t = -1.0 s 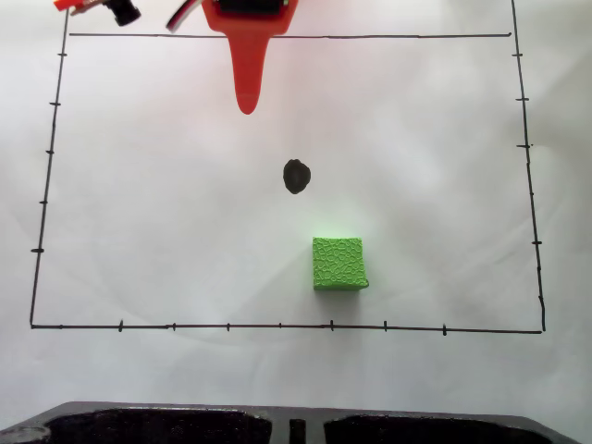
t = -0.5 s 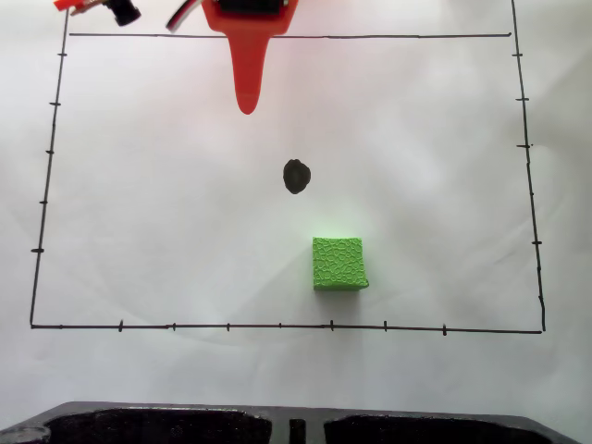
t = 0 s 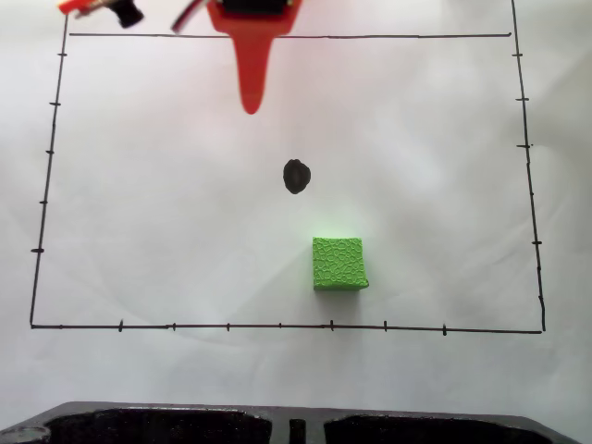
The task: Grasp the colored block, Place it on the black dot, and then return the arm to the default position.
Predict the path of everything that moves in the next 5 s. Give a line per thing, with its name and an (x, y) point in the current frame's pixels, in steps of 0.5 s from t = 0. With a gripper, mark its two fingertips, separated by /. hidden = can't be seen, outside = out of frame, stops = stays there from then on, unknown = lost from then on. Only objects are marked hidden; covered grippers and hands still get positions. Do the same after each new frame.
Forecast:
green textured block: (339, 264) (339, 264) (339, 264) (339, 264) (339, 264) (339, 264) (337, 257) (334, 248) (312, 195) (294, 164) (294, 170)
gripper: (256, 125)/(256, 125) (273, 125)/(273, 126) (324, 180)/(320, 193) (332, 220)/(303, 280) (346, 228)/(318, 296) (352, 232)/(331, 300) (357, 242)/(341, 297) (350, 238)/(341, 267) (329, 183)/(324, 214) (300, 141)/(296, 175) (300, 151)/(296, 189)

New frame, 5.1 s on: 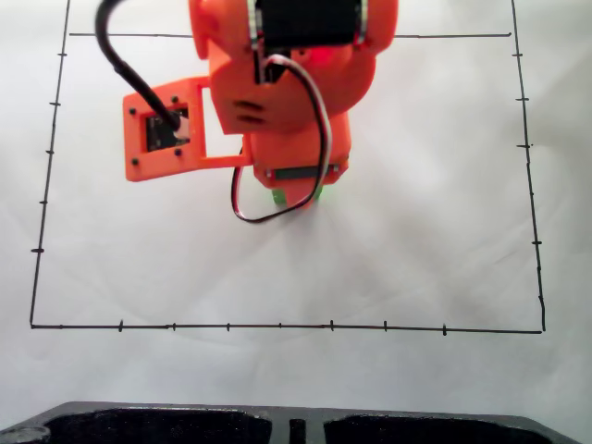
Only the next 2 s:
gripper: (301, 155)/(297, 195) (308, 142)/(302, 221) (317, 67)/(327, 182) (270, 41)/(286, 107) (247, 85)/(247, 85)

